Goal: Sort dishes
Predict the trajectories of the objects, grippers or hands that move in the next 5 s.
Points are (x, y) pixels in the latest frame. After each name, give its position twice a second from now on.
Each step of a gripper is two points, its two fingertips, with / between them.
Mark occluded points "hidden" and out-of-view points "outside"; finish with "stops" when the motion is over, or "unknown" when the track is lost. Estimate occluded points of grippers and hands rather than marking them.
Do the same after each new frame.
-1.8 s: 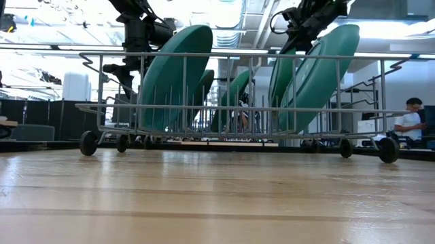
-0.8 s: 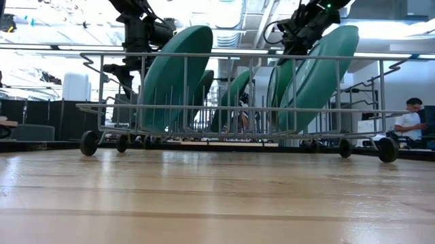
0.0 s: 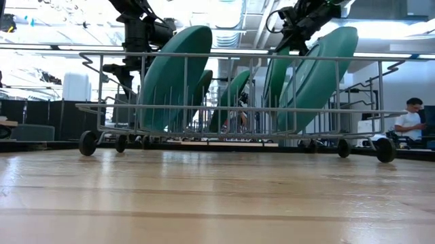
green plate: (277, 83) (273, 82) (271, 89) (271, 94) (271, 96) (272, 98) (274, 99) (276, 100) (281, 102) stops
robot's left gripper: (133, 98)/(147, 98) (135, 98)/(148, 98) (135, 98)/(149, 98) (136, 98)/(149, 98) (136, 98)/(149, 98) (137, 98)/(150, 98) (137, 98)/(150, 98) (137, 98)/(150, 98) (136, 98)/(150, 98) (136, 99)/(149, 98) (133, 80)/(147, 78)
robot's right gripper: (274, 52)/(274, 53) (271, 51)/(272, 52) (270, 59)/(270, 60) (269, 69)/(270, 71) (269, 71)/(271, 73) (271, 72)/(273, 74) (268, 68)/(276, 76) (273, 59)/(283, 68) (275, 45)/(284, 55) (282, 31)/(291, 41) (298, 11)/(306, 22)

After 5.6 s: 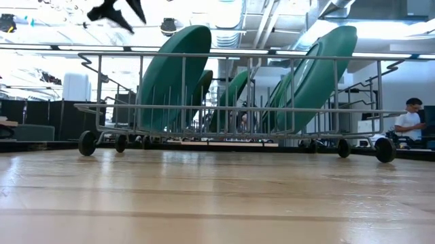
robot's left gripper: (136, 37)/(148, 29) outside outside outside outside outside outside outside outside outside outside
robot's right gripper: outside outside outside outside outside outside outside outside outside outside (370, 3)/(370, 3)

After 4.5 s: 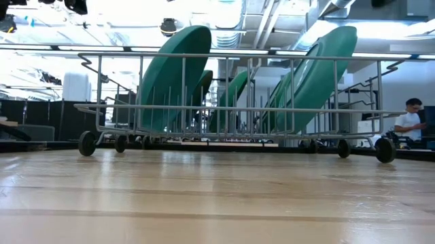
robot's left gripper: outside outside (107, 19)/(107, 19) (111, 41)/(111, 41) (111, 52)/(111, 52) (121, 57)/(121, 57) (119, 64)/(119, 64) (113, 54)/(113, 54) (114, 60)/(114, 60) (117, 70)/(117, 70) (115, 64)/(115, 64)
robot's right gripper: outside (370, 3)/(370, 3) (372, 31)/(372, 31) (367, 42)/(367, 42) (354, 54)/(354, 54) (355, 56)/(355, 56) stops

